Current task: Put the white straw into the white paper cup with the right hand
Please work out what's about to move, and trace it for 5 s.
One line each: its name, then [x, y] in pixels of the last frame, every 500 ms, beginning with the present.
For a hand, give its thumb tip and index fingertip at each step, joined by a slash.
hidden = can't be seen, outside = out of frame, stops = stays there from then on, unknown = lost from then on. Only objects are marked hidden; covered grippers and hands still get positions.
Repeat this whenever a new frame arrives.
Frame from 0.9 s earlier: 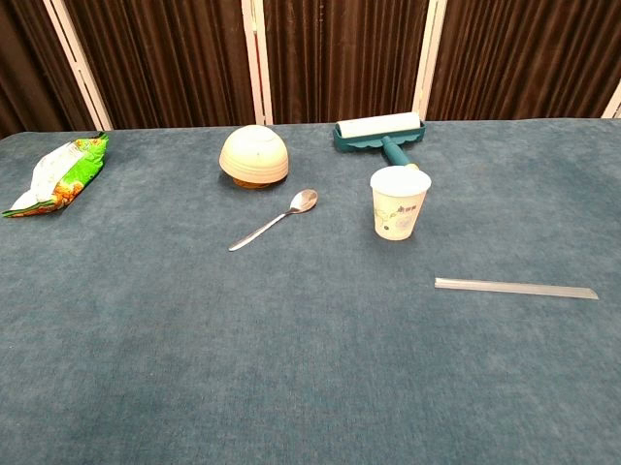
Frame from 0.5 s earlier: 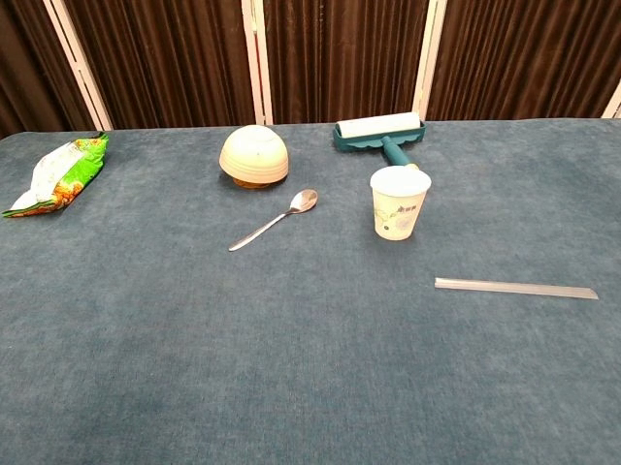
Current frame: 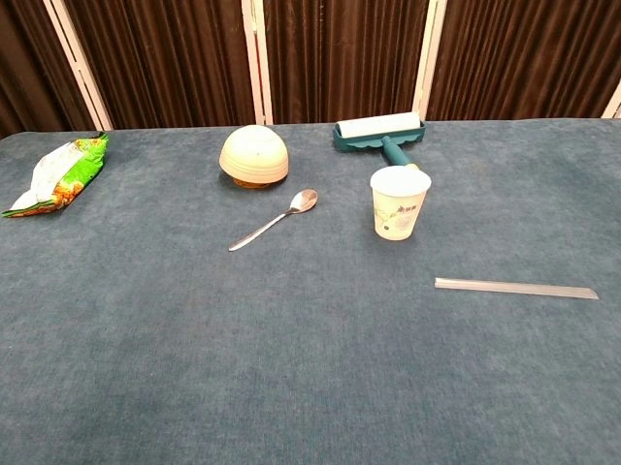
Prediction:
white translucent straw: [516, 288] [516, 288] [516, 288] [516, 288] [516, 288] [516, 288] [515, 283] [504, 211] [495, 68] [437, 39] [412, 91]
right black robot hand: outside outside [510, 213]/[507, 179] [482, 257]/[482, 233] [483, 283]/[482, 265] [486, 292]/[484, 277] [488, 287]/[486, 277] [484, 211]/[481, 201] outside outside [416, 70]/[412, 64]

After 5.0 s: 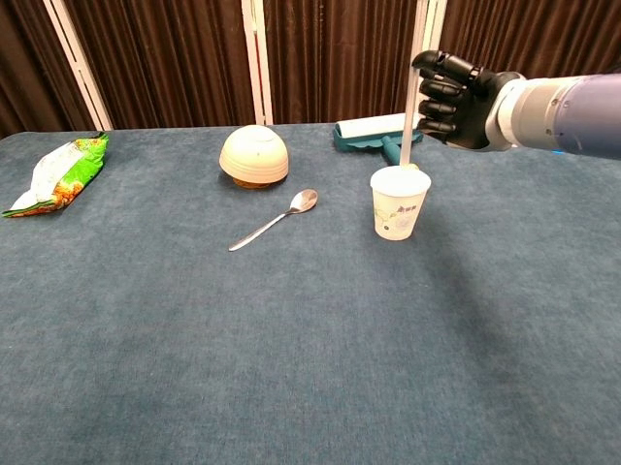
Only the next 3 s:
white translucent straw: [412, 91] [408, 110] [401, 136] [398, 157] [411, 168] [418, 169] [418, 170]
right black robot hand: [416, 70]/[412, 64] [413, 87]/[407, 82] [409, 104]/[398, 97] [412, 106]/[400, 96] [492, 81]/[482, 74] outside outside

